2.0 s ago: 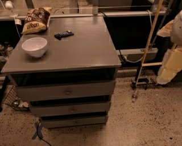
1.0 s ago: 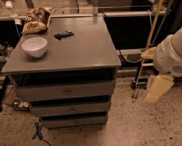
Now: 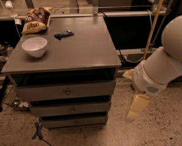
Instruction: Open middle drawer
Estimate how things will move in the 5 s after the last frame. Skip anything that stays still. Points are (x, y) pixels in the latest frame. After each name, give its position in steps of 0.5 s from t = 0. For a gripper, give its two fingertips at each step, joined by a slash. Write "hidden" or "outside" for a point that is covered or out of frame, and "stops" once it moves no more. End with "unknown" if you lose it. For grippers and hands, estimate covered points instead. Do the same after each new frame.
robot gripper: (123, 75)/(129, 121) (112, 97)/(115, 137) (104, 108)/(104, 143) (100, 108)/(100, 141) (97, 107)/(95, 138) (94, 105)/(91, 135) (91, 103)/(88, 130) (89, 101)/(85, 127) (87, 99)/(82, 125) (84, 98)/(80, 122) (82, 99)/(79, 119)

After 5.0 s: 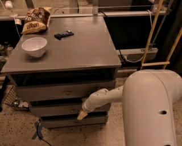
gray drawer with round knob: (70, 107) (70, 108) (70, 109) (70, 111) (70, 112) (70, 114) (70, 116) (70, 117) (70, 119) (70, 120) (70, 121)
robot gripper: (82, 99)/(79, 119) (82, 100)/(79, 113) (81, 102)/(79, 112) (81, 105)/(79, 115) (82, 108)/(80, 118) (82, 112)/(81, 122) (83, 116)/(82, 126) (83, 119)/(82, 128) (83, 121)/(82, 131) (84, 124)/(83, 134) (84, 124)/(83, 135)

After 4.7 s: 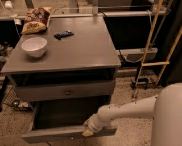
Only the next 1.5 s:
robot gripper: (84, 124)/(83, 135) (84, 124)/(83, 135) (87, 120)/(84, 140) (89, 116)/(85, 145)

